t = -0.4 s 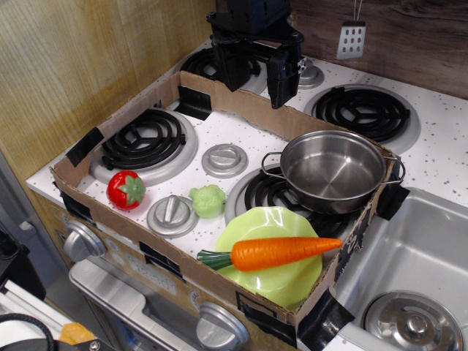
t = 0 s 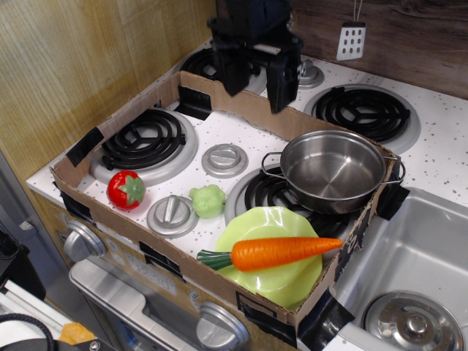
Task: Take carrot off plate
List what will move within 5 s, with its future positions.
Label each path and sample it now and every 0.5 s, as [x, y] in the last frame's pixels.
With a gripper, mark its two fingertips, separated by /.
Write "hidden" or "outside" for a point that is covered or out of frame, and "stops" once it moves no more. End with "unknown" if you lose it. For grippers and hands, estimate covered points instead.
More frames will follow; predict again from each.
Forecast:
orange toy carrot: [270, 253] [270, 253] [270, 253] [270, 253] [270, 253] [269, 251] [266, 250] [267, 192] [254, 145] [218, 115] [215, 127]
black robot gripper: [233, 94]/[277, 112] [253, 139]/[284, 163] [273, 183]/[291, 215] [275, 220]/[288, 259] [263, 241]/[275, 282] [264, 247]/[274, 278] [263, 249]/[272, 278] [264, 191]/[272, 215] [250, 143]/[256, 164] [215, 113]/[216, 130] [205, 124]/[202, 139]

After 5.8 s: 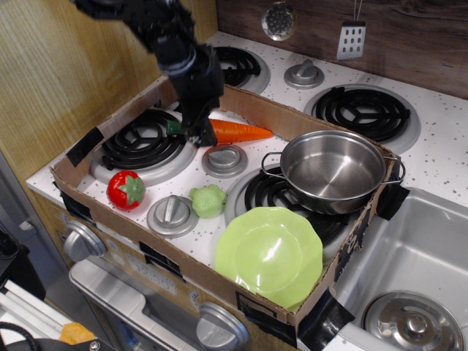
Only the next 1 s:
black robot gripper: [207, 121]/[201, 146] [224, 99]/[228, 124] [237, 92]/[244, 117]

